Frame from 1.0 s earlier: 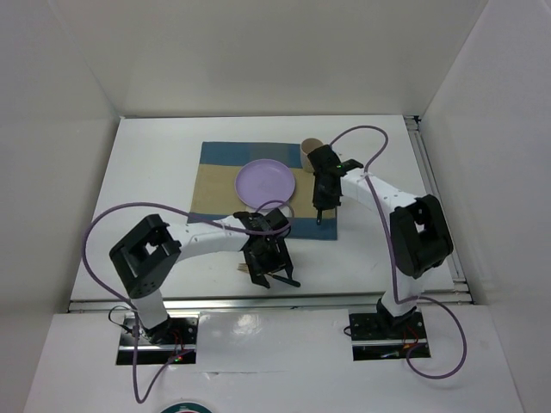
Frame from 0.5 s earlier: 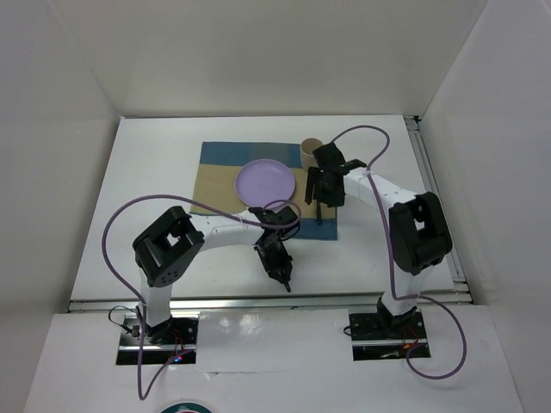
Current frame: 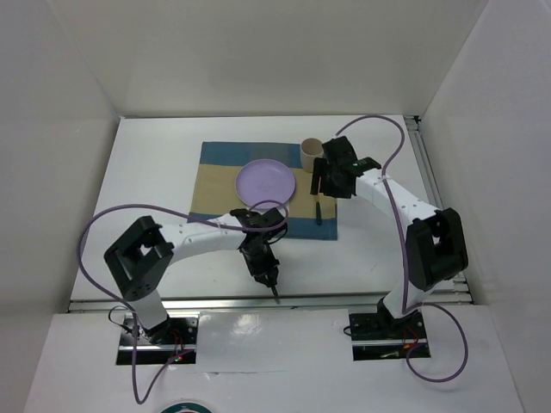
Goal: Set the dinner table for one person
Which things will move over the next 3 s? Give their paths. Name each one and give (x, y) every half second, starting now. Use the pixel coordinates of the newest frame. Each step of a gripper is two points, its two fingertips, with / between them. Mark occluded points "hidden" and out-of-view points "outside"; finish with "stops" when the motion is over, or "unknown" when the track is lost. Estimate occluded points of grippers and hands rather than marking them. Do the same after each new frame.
gold fork with dark handle: (268, 277) (243, 236) (220, 196) (218, 187) stops
robot's left gripper: (269, 285)/(274, 283) (243, 246)/(248, 245) (212, 198)/(216, 199) (211, 198)/(215, 199) (209, 195)/(226, 198) (191, 160)/(216, 160) (171, 194)/(200, 191)
robot's right gripper: (315, 192)/(334, 195) (317, 185)/(338, 188) (318, 187)/(337, 189) (323, 193)/(345, 196) (323, 198)/(351, 201) (330, 189)/(359, 195) (342, 196)/(370, 206)

